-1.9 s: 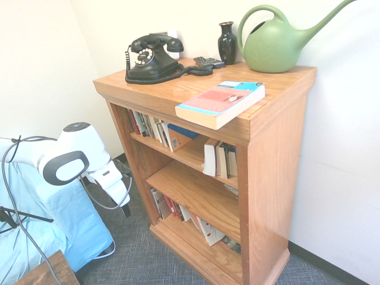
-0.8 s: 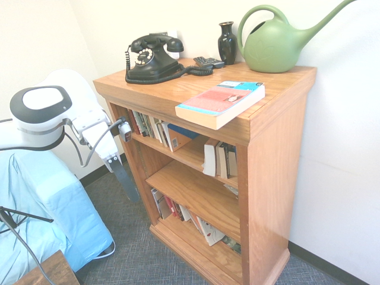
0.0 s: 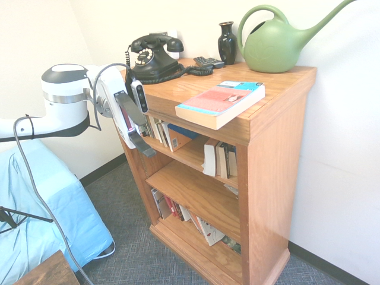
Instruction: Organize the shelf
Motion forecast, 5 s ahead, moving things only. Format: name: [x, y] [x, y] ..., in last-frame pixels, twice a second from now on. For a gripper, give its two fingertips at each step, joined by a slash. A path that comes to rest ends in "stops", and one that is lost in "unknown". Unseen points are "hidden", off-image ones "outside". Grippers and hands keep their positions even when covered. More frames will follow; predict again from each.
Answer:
blue and red paperback book: [221, 102] [221, 102] [221, 102] [221, 102] [223, 102] [224, 103] [224, 103] [224, 101] [224, 99] [211, 90] [167, 100]
gripper: [142, 124]/[151, 152] [172, 110]/[175, 142] [190, 103]/[193, 135] [200, 95]/[202, 126] [202, 87]/[204, 118] [205, 90]/[207, 122] [210, 95]/[212, 126] [211, 101]/[211, 121] [210, 107]/[210, 114] [199, 102]/[199, 109] [152, 119]/[153, 122]

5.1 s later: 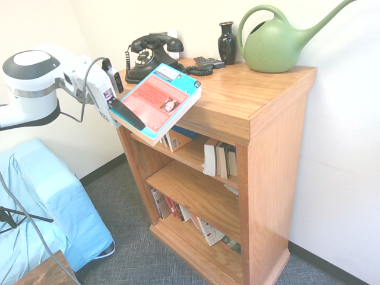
blue and red paperback book: [157, 103] [134, 133] [141, 141] [147, 148] [154, 156] [158, 152] [163, 149] [167, 145] [171, 142] [173, 140] [174, 139]
gripper: [142, 127]/[143, 130] [122, 160]/[122, 161] [123, 176]/[122, 175] [133, 184]/[131, 183] [145, 178]/[143, 177] [152, 171]/[150, 170] [160, 166]/[157, 165] [164, 162]/[162, 161] [166, 156]/[164, 155] [170, 154]/[167, 153] [171, 154]/[165, 152]

